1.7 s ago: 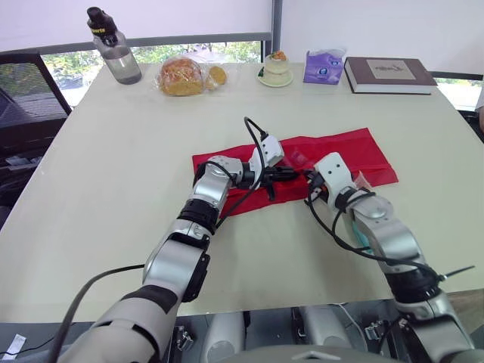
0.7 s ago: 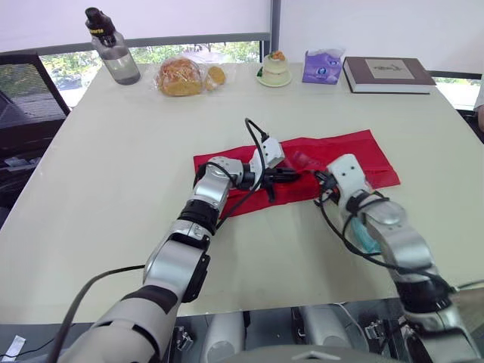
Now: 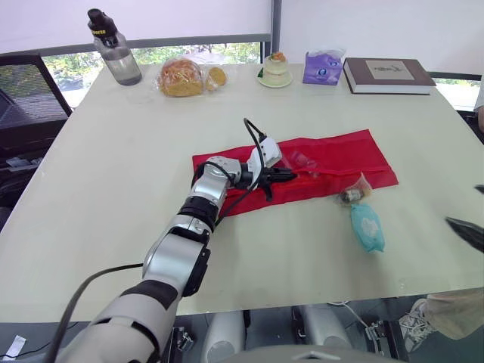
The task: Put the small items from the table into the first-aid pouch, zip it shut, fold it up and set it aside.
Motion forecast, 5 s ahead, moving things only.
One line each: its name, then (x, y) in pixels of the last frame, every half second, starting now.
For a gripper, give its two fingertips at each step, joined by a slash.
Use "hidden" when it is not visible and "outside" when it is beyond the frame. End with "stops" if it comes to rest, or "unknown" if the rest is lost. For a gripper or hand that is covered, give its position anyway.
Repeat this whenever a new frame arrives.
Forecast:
red first-aid pouch: (293, 172) (290, 170) (289, 168) (290, 167) (290, 167) (291, 166) (294, 167) (297, 168) (297, 169) (294, 170) (279, 168)
small bottle in clear bag: (354, 192) (353, 190) (354, 190) (353, 191) (340, 185) (318, 174) (310, 164) (306, 158) (307, 162) (302, 155) (287, 153)
left gripper: (298, 176)/(297, 173) (294, 173)/(293, 170) (294, 170)/(293, 168) (296, 169)/(295, 167) (297, 169)/(296, 166) (299, 169)/(298, 166) (302, 171)/(301, 168) (305, 172)/(304, 169) (306, 170)/(306, 167) (303, 170)/(302, 168) (282, 170)/(282, 168)
right gripper: (445, 219)/(474, 187) (439, 222)/(462, 191) (392, 210)/(406, 181) (357, 202)/(363, 179) (339, 193)/(342, 178) (315, 178)/(319, 170) (307, 171)/(311, 163) (304, 167)/(309, 160) (309, 170)/(313, 167) (302, 166)/(307, 162) (336, 187)/(351, 173)

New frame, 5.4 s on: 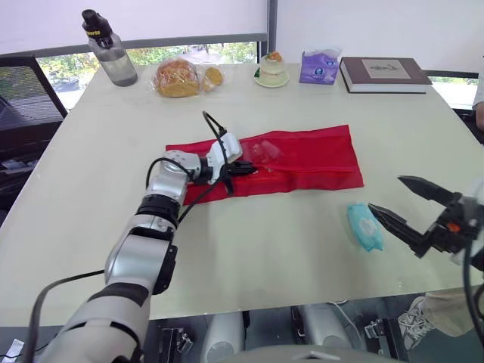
red first-aid pouch: (262, 165) (253, 164) (244, 163) (244, 164) (244, 164) (245, 163) (250, 163) (254, 163) (258, 165) (262, 166) (267, 168)
small bottle in clear bag: (270, 150) hidden hidden (252, 148) (252, 148) (252, 147) (257, 147) (260, 147) hidden hidden hidden
teal wipes packet: (365, 226) (368, 227) (371, 228) (371, 229) (371, 229) (372, 230) (373, 230) (373, 229) (361, 212) (346, 191) (336, 183)
green ring zipper pull: hidden hidden (144, 194) (144, 194) (144, 194) (146, 194) (150, 194) (151, 194) (156, 195) (161, 196) (167, 195)
left gripper: (259, 169)/(258, 167) (268, 175)/(266, 160) (277, 181)/(275, 154) (304, 183)/(299, 154) (308, 174)/(304, 159) (311, 166)/(309, 162) (318, 165)/(316, 162) (320, 165)/(319, 163) (326, 165)/(325, 163) (334, 165)/(332, 163) (340, 166)/(339, 164)
right gripper: (368, 204)/(398, 178) (378, 209)/(410, 182) (389, 213)/(422, 186) (388, 214)/(424, 188) (389, 215)/(426, 188) (391, 217)/(429, 192) (374, 240)/(409, 227) (368, 242)/(392, 236) (357, 223)/(377, 218) (343, 201)/(360, 195) (335, 193)/(351, 186)

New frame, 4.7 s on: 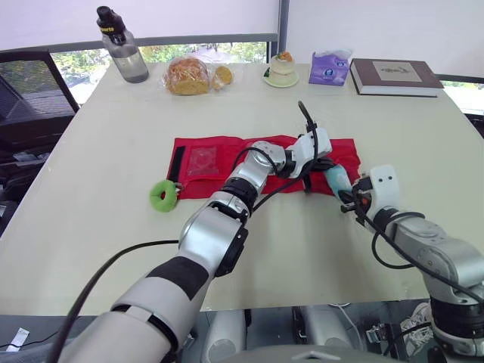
red first-aid pouch: (264, 167) (269, 169) (281, 167) (283, 171) (284, 175) (283, 175) (289, 176) (322, 181) (356, 187) (376, 190) (376, 190)
small bottle in clear bag: hidden hidden hidden hidden hidden (291, 162) (297, 163) (329, 168) (360, 174) (379, 177) (379, 177)
teal wipes packet: (340, 183) (334, 184) (349, 154) (347, 158) (345, 162) (348, 164) (355, 165) (388, 171) (420, 177) (439, 181) (440, 181)
green ring zipper pull: (163, 196) (169, 195) (179, 199) (179, 204) (180, 208) (181, 207) (188, 208) (220, 211) (253, 215) (272, 217) (273, 217)
left gripper: (337, 165)/(335, 163) (343, 167)/(341, 164) (347, 168)/(346, 166) (354, 173)/(350, 158) (344, 177)/(338, 151) (274, 182)/(275, 146) (252, 196)/(252, 160) (253, 192)/(247, 164) (255, 187)/(243, 168) (267, 183)/(255, 176) (284, 178)/(278, 183)
right gripper: (338, 192)/(354, 186) (333, 194)/(349, 187) (344, 168)/(358, 161) (357, 183)/(380, 177) (366, 194)/(395, 190) (363, 191)/(385, 189) (373, 196)/(378, 192) (383, 205)/(398, 193) (394, 214)/(418, 195) (390, 214)/(420, 188) (368, 204)/(398, 174)

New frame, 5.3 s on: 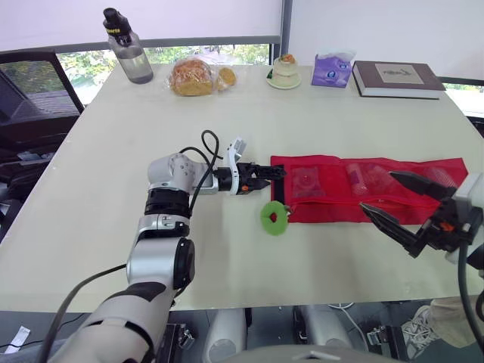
red first-aid pouch: (377, 191) (380, 191) (378, 190) (376, 189) (374, 188) (373, 188) (372, 188) (361, 186) (327, 183) (300, 181) (291, 180)
small bottle in clear bag: (380, 178) (383, 178) (381, 177) (380, 177) (378, 177) (376, 177) (374, 177) (363, 175) (331, 173) (307, 170) (299, 169)
teal wipes packet: (441, 182) (443, 184) (442, 182) (440, 181) (438, 180) (436, 179) (434, 178) (423, 175) (394, 174) (368, 169) (359, 166)
green ring zipper pull: (274, 218) (277, 219) (279, 216) (281, 214) (291, 209) (308, 203) (324, 197) (396, 185) (470, 189) (432, 183) (409, 181)
left gripper: (287, 173)/(275, 182) (299, 175)/(288, 186) (298, 180)/(291, 187) (298, 185)/(294, 189) (297, 188)/(294, 190) (296, 191)/(294, 192) (295, 193)/(293, 194) (283, 195)/(281, 196) (247, 194)/(244, 194) (222, 194)/(220, 195) (210, 188)/(203, 182)
right gripper: (359, 203)/(389, 172) (355, 213)/(382, 181) (320, 228)/(338, 194) (284, 243)/(295, 208) (282, 239)/(289, 210) (303, 222)/(309, 205) (324, 204)/(328, 200) (394, 192)/(398, 189) (467, 197)/(472, 195) (441, 188)/(459, 192) (410, 185)/(439, 195)

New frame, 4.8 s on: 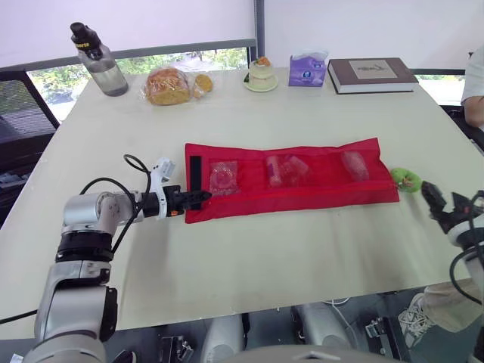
red first-aid pouch: (289, 181) (295, 180) (302, 182) (301, 182) (307, 182) (319, 183) (323, 184) (315, 186) (307, 188) (306, 188) (300, 187)
small bottle in clear bag: (296, 169) (304, 169) (311, 169) (309, 169) (315, 172) (328, 175) (335, 178) hidden hidden hidden hidden
teal wipes packet: (355, 166) (365, 167) (370, 166) (368, 165) (371, 165) (378, 165) (382, 166) hidden hidden hidden hidden
green ring zipper pull: (405, 180) (415, 184) (422, 186) (419, 184) (421, 175) (425, 161) (411, 157) (369, 169) (328, 181) (313, 186) (308, 188)
left gripper: (213, 195)/(210, 196) (206, 178)/(192, 162) (262, 175)/(257, 140) (264, 181)/(263, 143) (268, 178)/(266, 141) (273, 171)/(269, 135) (270, 169)/(264, 139) (257, 177)/(249, 160) (244, 184)/(234, 181) (239, 182)/(232, 185) (232, 178)/(229, 180)
right gripper: (423, 181)/(453, 193) (391, 189)/(418, 198) (384, 189)/(411, 197) (385, 186)/(396, 187) (393, 182)/(397, 179) (405, 176)/(409, 173) (404, 175)/(409, 166) (382, 183)/(392, 160) (360, 191)/(375, 154) (349, 192)/(365, 149) (342, 191)/(358, 147)

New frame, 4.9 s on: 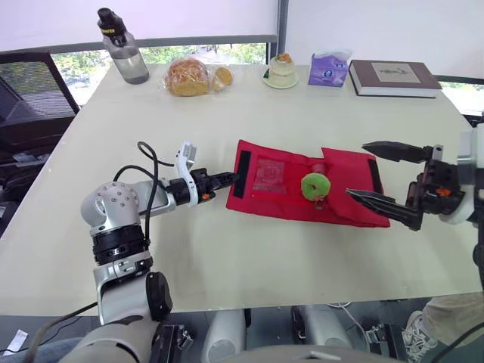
red first-aid pouch: (308, 187) (269, 190) (256, 192) (263, 187) (287, 180) (291, 182) (295, 185) (296, 187) (296, 190) (297, 192) (302, 193)
green ring zipper pull: (315, 187) (278, 193) (265, 195) (269, 193) (274, 190) hidden hidden hidden hidden hidden hidden
left gripper: (240, 176)/(237, 178) (199, 185)/(197, 188) (187, 185)/(185, 187) (211, 163)/(209, 165) (280, 147)/(277, 149) (298, 159)/(296, 160) (317, 171)/(315, 172) (328, 163)/(322, 157) (340, 154)/(329, 143) (351, 146)/(337, 129) (340, 166)/(332, 156)
right gripper: (346, 190)/(361, 146) (330, 197)/(342, 154) (313, 188)/(323, 156) (294, 185)/(295, 182) (292, 187)/(293, 184) (333, 194)/(335, 192) (374, 201)/(377, 199) (378, 209)/(385, 198) (381, 216)/(394, 197) (385, 224)/(403, 196) (382, 226)/(400, 198)

